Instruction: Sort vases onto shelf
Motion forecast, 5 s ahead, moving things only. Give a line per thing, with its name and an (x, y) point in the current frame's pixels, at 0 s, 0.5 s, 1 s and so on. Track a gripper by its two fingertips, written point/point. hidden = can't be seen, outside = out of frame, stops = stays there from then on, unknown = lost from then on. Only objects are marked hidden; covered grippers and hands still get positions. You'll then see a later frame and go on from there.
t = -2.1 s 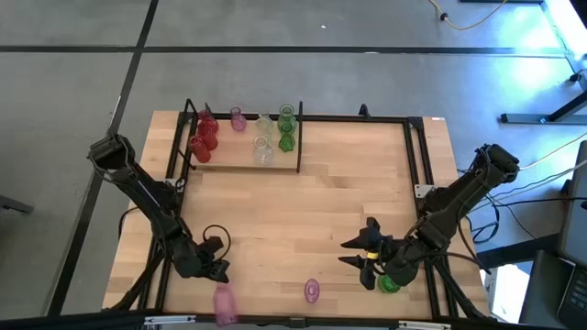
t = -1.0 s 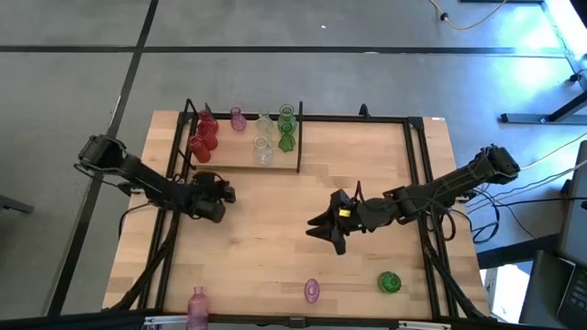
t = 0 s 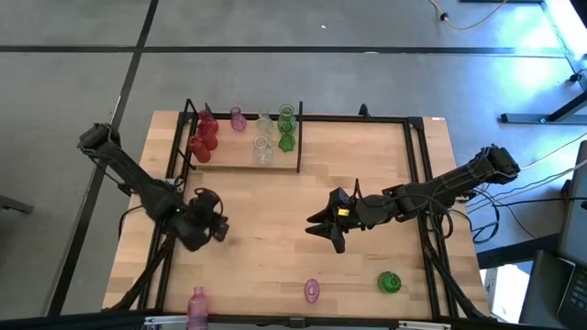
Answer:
robot's left gripper: (229, 217)/(229, 217) (193, 269)/(193, 269) (189, 291)/(189, 291) (192, 283)/(197, 289) (186, 283)/(198, 288) (191, 285)/(203, 290) (192, 286)/(205, 290) (194, 283)/(209, 288) (193, 291)/(209, 296) (201, 286)/(217, 290) (196, 289)/(212, 294)
robot's right gripper: (306, 229)/(307, 221) (306, 231)/(307, 222) (306, 232)/(307, 222) (307, 233)/(307, 223) (307, 233)/(307, 223) (309, 239)/(309, 228) stops

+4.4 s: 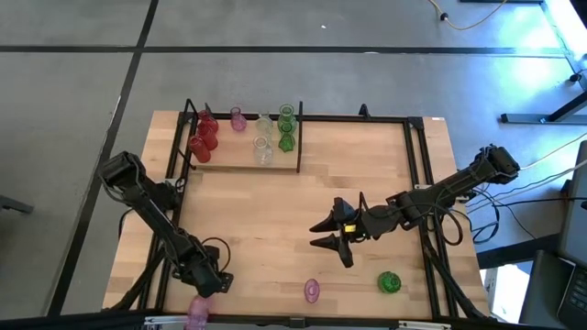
tall pink glass vase: (198, 311) (198, 310) (199, 310) (199, 310) (199, 310) (219, 292) (243, 245) (249, 187) hidden hidden hidden
robot's left gripper: (201, 286)/(217, 290) (195, 289)/(211, 294) (198, 289)/(211, 294) (202, 289)/(210, 292) (202, 289)/(209, 291) (213, 280)/(220, 281) (236, 228)/(242, 230) (248, 171)/(255, 174) (230, 140)/(238, 142) (221, 136)/(229, 136) (223, 135)/(230, 135)

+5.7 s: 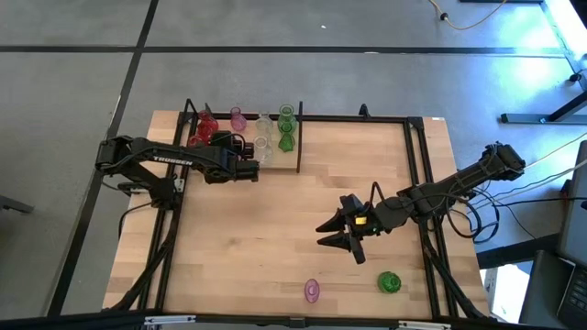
robot's left gripper: (221, 135)/(232, 135) (223, 126)/(234, 127) (225, 143)/(229, 144) (230, 162)/(230, 162) (224, 171)/(224, 171) (230, 160)/(230, 160) (231, 153)/(231, 153) (229, 153)/(229, 153) (230, 147)/(230, 147) (226, 151)/(226, 151) (228, 146)/(228, 146)
robot's right gripper: (317, 241)/(316, 231) (317, 241)/(316, 231) (317, 241)/(316, 231) (316, 239)/(315, 228) (305, 177)/(309, 168) (306, 141)/(309, 134) (306, 146)/(308, 139) stops

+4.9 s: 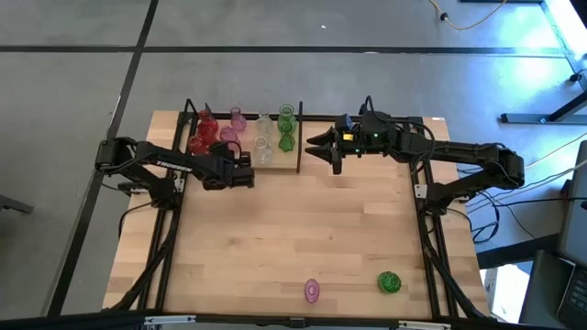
robot's left gripper: (226, 146)/(226, 146) (230, 142)/(230, 142) (234, 141)/(234, 141) (233, 146)/(233, 146) (254, 186)/(254, 186) (269, 248)/(269, 248) (297, 277)/(297, 280) (315, 283)/(318, 291) (300, 273)/(307, 279) (301, 288)/(308, 294) (305, 288)/(312, 293)
robot's right gripper: (306, 149)/(307, 141) (306, 150)/(307, 143) (306, 150)/(307, 143) (306, 150)/(307, 143) (309, 164)/(309, 157) (315, 179)/(314, 171) (347, 194)/(345, 185) (367, 175)/(365, 165) (371, 174)/(368, 164) stops

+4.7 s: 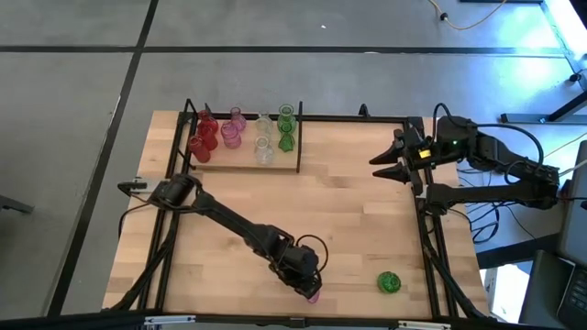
flat square pink vase: (313, 291) (321, 287) (322, 287) (322, 287) (322, 288) (322, 290) (323, 291) (335, 285) stops
robot's left gripper: (300, 289)/(307, 294) (309, 286)/(316, 290) (315, 282)/(323, 285) (316, 280)/(324, 283) (314, 285)/(320, 288) (313, 286)/(319, 289) (314, 287)/(318, 289) (319, 278)/(323, 279) (326, 277)/(326, 277) (323, 275)/(323, 275) (318, 264)/(318, 264)
robot's right gripper: (373, 173)/(370, 164) (373, 174)/(370, 165) (373, 175)/(371, 165) (373, 175)/(371, 165) (373, 175)/(371, 166) (376, 175)/(373, 166) (376, 175)/(374, 165) (376, 175)/(374, 165) (381, 187)/(378, 178) (389, 226)/(383, 221) (369, 266)/(367, 262)

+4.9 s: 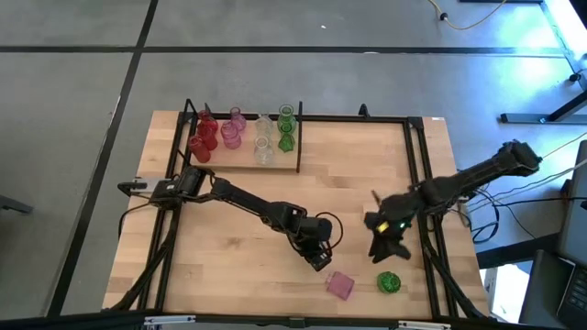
flat square pink vase: (339, 285) (339, 285) (339, 285) (339, 285) (336, 285) (333, 284) (331, 281) (330, 276) (331, 273) (328, 270) (325, 268)
robot's left gripper: (319, 264)/(319, 264) (316, 273)/(316, 273) (317, 276)/(317, 276) (317, 281)/(317, 281) (320, 281)/(320, 281) (319, 280)/(319, 280) (317, 278)/(318, 280) (315, 274)/(320, 277) (321, 259)/(326, 262) (316, 269)/(321, 272) (311, 265)/(316, 266)
robot's right gripper: (374, 261)/(371, 256) (363, 274)/(363, 274) (361, 286)/(361, 286) (357, 292)/(357, 292) (355, 293)/(355, 293) (344, 289)/(344, 289) (341, 289)/(341, 289) (342, 289)/(342, 289) (342, 289)/(342, 289) (340, 281)/(340, 281) (336, 276)/(336, 276)

